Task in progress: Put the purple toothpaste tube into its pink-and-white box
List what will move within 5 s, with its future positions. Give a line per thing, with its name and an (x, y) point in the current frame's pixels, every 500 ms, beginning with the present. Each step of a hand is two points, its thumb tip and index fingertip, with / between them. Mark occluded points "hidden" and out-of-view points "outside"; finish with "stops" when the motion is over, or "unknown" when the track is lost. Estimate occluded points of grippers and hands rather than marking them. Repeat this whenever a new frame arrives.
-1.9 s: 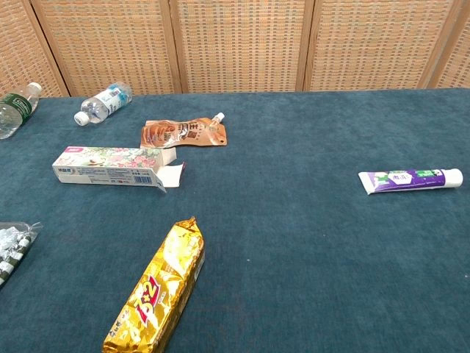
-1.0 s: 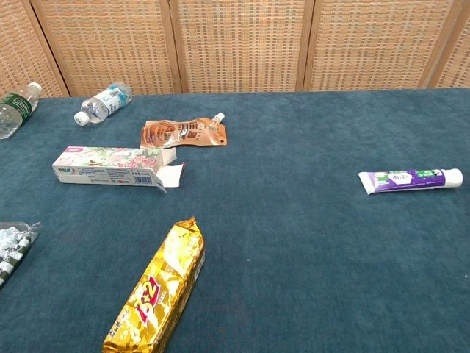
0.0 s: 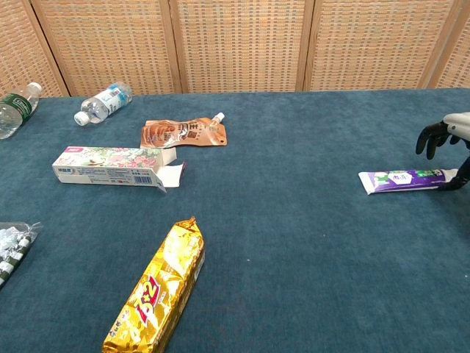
purple toothpaste tube: (410, 180) (409, 179) (413, 178) (422, 172) (416, 162) (432, 160) (442, 162) (443, 162) (445, 159) (442, 146) (424, 116)
pink-and-white toothpaste box: (114, 166) (114, 166) (114, 166) (114, 166) (114, 166) (114, 166) (114, 166) (112, 169) (112, 166) (151, 123) (221, 103)
left robot hand: outside outside outside outside outside (48, 158)/(96, 94) (77, 185)/(127, 131) (100, 186)/(136, 145) (115, 180)/(141, 146) (147, 137)/(175, 99) (213, 115)/(248, 78)
right robot hand: (438, 188)/(418, 153) (423, 186)/(408, 163) (426, 185)/(419, 168) (435, 181)/(430, 162) (433, 171)/(425, 150) (452, 169)/(444, 148) (463, 171)/(455, 150) (464, 171)/(456, 150) (467, 169)/(459, 147) (464, 156)/(456, 132) (445, 127)/(438, 100)

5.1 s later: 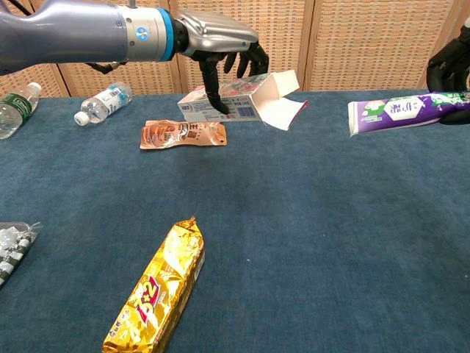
purple toothpaste tube: (420, 110) (405, 87) (406, 79) (394, 91) (387, 95) (385, 88) (372, 85) (358, 87) (331, 104) hidden hidden
pink-and-white toothpaste box: (236, 101) (268, 103) (279, 105) (285, 106) (291, 109) (290, 109) (295, 108) (305, 110) (316, 110) (317, 110) (259, 108)
left robot hand: (228, 113)/(264, 75) (260, 116)/(301, 77) (271, 117)/(312, 77) (279, 118)/(320, 78) (285, 121)/(325, 84) (286, 121)/(324, 84) (289, 118)/(327, 80) (300, 120)/(334, 79) (316, 119)/(338, 80) (318, 114)/(330, 75) (257, 111)/(274, 74)
right robot hand: (441, 121)/(433, 93) (423, 99)/(417, 69) (422, 91)/(415, 61) (408, 102)/(401, 73) (400, 103)/(393, 77) (398, 95)/(394, 69) (383, 93)/(381, 66) (374, 91)/(366, 54) (386, 79)/(356, 10) (420, 29)/(411, 0) outside

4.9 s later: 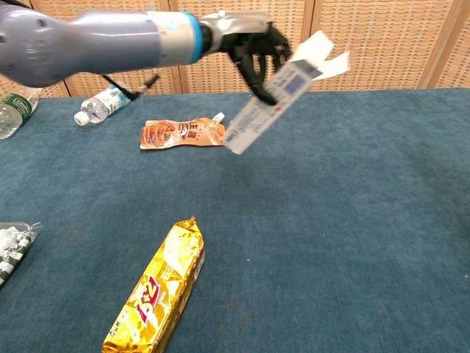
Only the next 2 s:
pink-and-white toothpaste box: (275, 101) (192, 137) (170, 165) (173, 171) (173, 171)
left robot hand: (275, 104)/(289, 65) (189, 141)/(214, 107) (162, 161)/(197, 126) (142, 138)/(185, 78) outside

